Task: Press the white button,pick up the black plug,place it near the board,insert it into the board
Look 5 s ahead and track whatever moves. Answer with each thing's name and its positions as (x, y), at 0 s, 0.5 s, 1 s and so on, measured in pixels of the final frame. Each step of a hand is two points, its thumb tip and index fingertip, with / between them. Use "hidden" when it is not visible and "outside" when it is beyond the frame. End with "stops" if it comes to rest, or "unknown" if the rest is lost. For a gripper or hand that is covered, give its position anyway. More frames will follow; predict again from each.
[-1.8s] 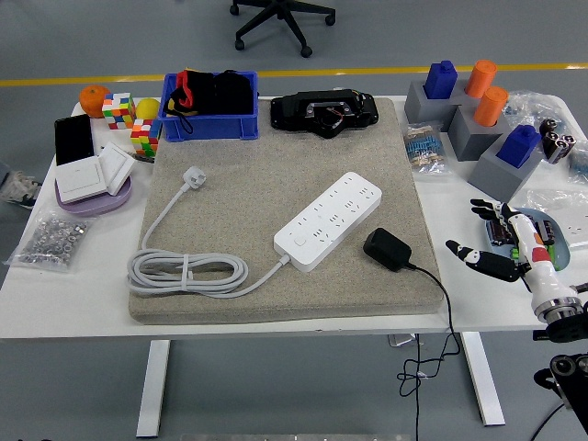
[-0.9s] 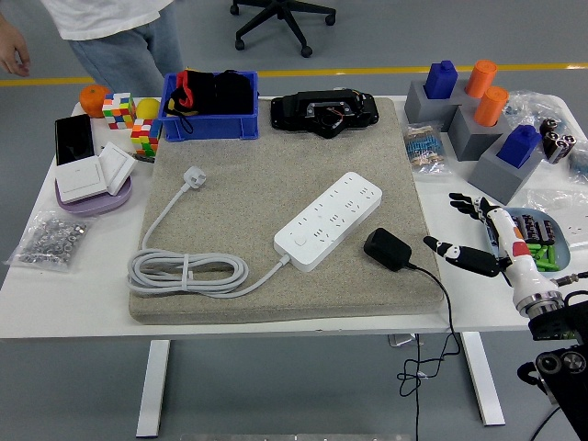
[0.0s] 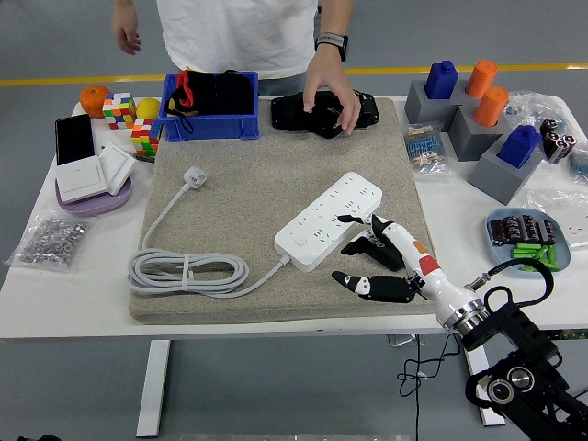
white and black robot hand: (333, 274)/(338, 218) (332, 248)/(311, 238) (318, 255)/(298, 249) (311, 246)/(291, 242) (311, 225)/(290, 220) (313, 233)/(293, 230) (316, 239)/(296, 237) (322, 243)/(302, 239) (318, 241)/(298, 236) (321, 216)/(300, 211) (348, 218)/(340, 183)
human hand with watch on the right: (308, 110)/(345, 129) (316, 184)/(385, 204) (334, 181)/(380, 209) stops
human hand on the left: (138, 43)/(133, 53) (187, 26)/(181, 37) (192, 25)/(187, 35) (194, 31)/(188, 41) (198, 31)/(192, 41) stops

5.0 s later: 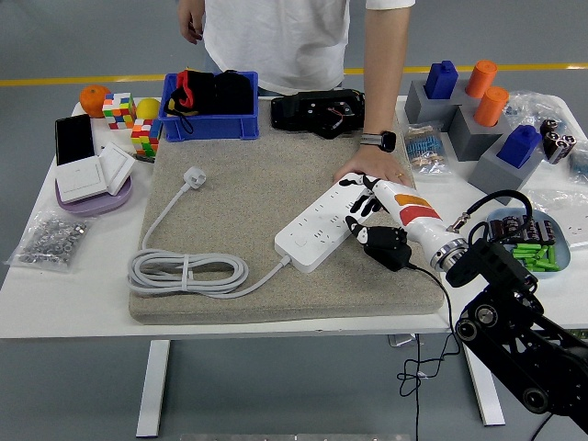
black plug adapter: (387, 249) (387, 249) (387, 249) (387, 249) (387, 249) (387, 249) (385, 248) (386, 241) (381, 227) (369, 207) (367, 199)
white and black robot hand: (348, 218)/(340, 183) (371, 245)/(392, 185) (371, 257)/(393, 200) (370, 266)/(391, 214) (366, 269)/(380, 220) (375, 266)/(381, 225) (378, 262)/(382, 226) (379, 257)/(384, 220) (374, 243)/(378, 205) (362, 223)/(367, 185) (359, 215)/(365, 178)
human hand on the left: (200, 34)/(196, 44) (198, 34)/(194, 44) (199, 32)/(194, 43) (200, 31)/(195, 41) (200, 31)/(195, 41) (199, 31)/(194, 41) (199, 31)/(194, 41) (200, 31)/(195, 41) (202, 33)/(197, 44) (174, 67)/(165, 79) (164, 92)/(142, 97)

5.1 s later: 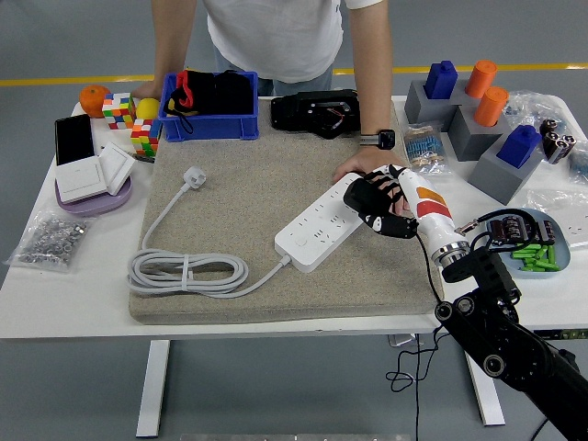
black plug adapter: (367, 198) (371, 200) (374, 199) (371, 198) (364, 198) (366, 200) (367, 201) (367, 202) (361, 209) stops
white and black robot hand: (359, 214)/(365, 177) (364, 215)/(369, 179) (367, 214)/(371, 178) (364, 212)/(367, 176) (356, 211)/(360, 175) (358, 214)/(362, 179) (360, 216)/(364, 181) (360, 217)/(365, 182) (354, 224)/(358, 189) (349, 227)/(356, 189) (351, 221)/(361, 183)
human hand with watch on the right: (334, 181)/(385, 209) (335, 179)/(386, 209) (336, 178)/(386, 209) (336, 178)/(386, 209) (336, 178)/(386, 209) (337, 178)/(386, 210) (337, 178)/(386, 210) (336, 178)/(385, 210) (336, 178)/(389, 211) (337, 176)/(385, 194) (373, 66)/(391, 78)

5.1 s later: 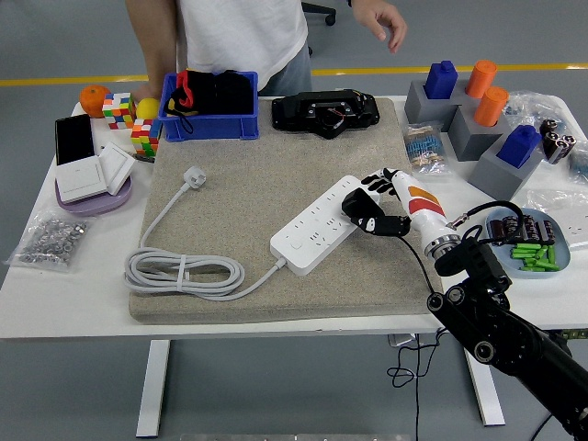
white and black robot hand: (352, 220)/(362, 182) (353, 221)/(361, 187) (353, 215)/(361, 181) (358, 215)/(366, 181) (358, 214)/(366, 180) (355, 218)/(363, 184) (354, 217)/(362, 184) (351, 221)/(360, 188) (349, 222)/(356, 189) (335, 221)/(350, 173) (317, 218)/(334, 166)
human hand with watch on the right: (382, 39)/(392, 51) outside outside (322, 12)/(329, 11) (357, 4)/(370, 26) (364, 1)/(370, 15) (373, 1)/(376, 11) (331, 95)/(369, 116) (327, 184)/(381, 201) (331, 182)/(378, 205) (331, 182)/(378, 205)

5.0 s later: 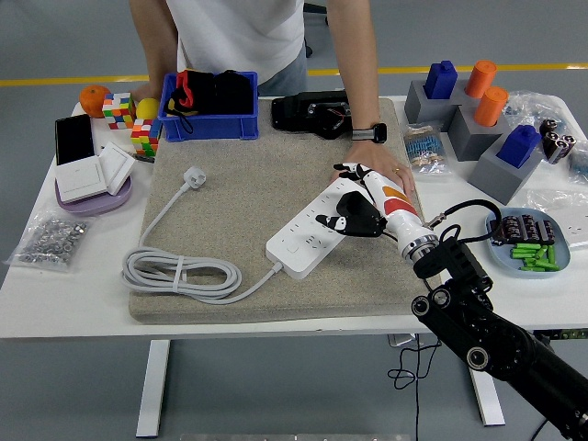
black plug adapter: (358, 210) (357, 210) (357, 210) (357, 210) (357, 210) (355, 209) (349, 206) stops
white and black robot hand: (317, 218)/(334, 166) (328, 230)/(346, 172) (334, 249)/(352, 196) (327, 248)/(350, 196) (338, 245)/(357, 196) (335, 245)/(354, 194) (324, 242)/(338, 189) (321, 237)/(330, 189) (322, 238)/(330, 190) (315, 243)/(322, 196) (320, 198)/(330, 141)

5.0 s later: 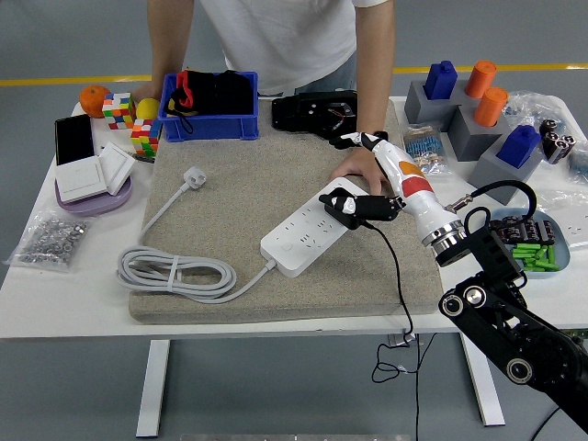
white and black robot hand: (320, 198)/(330, 141) (410, 209)/(430, 161) (465, 210)/(495, 170) (480, 201)/(514, 162) (492, 194)/(528, 157) (501, 189)/(537, 154) (518, 182)/(556, 149) (527, 180)/(566, 148) (529, 180)/(568, 148) stops
human hand with watch on the right: (330, 179)/(376, 205) (329, 177)/(373, 209) (251, 50)/(262, 54) (57, 73)/(44, 83) outside outside outside outside outside outside outside
human hand on the left: (163, 96)/(138, 101) (162, 96)/(136, 99) (121, 58)/(112, 69) outside outside outside outside outside outside outside outside

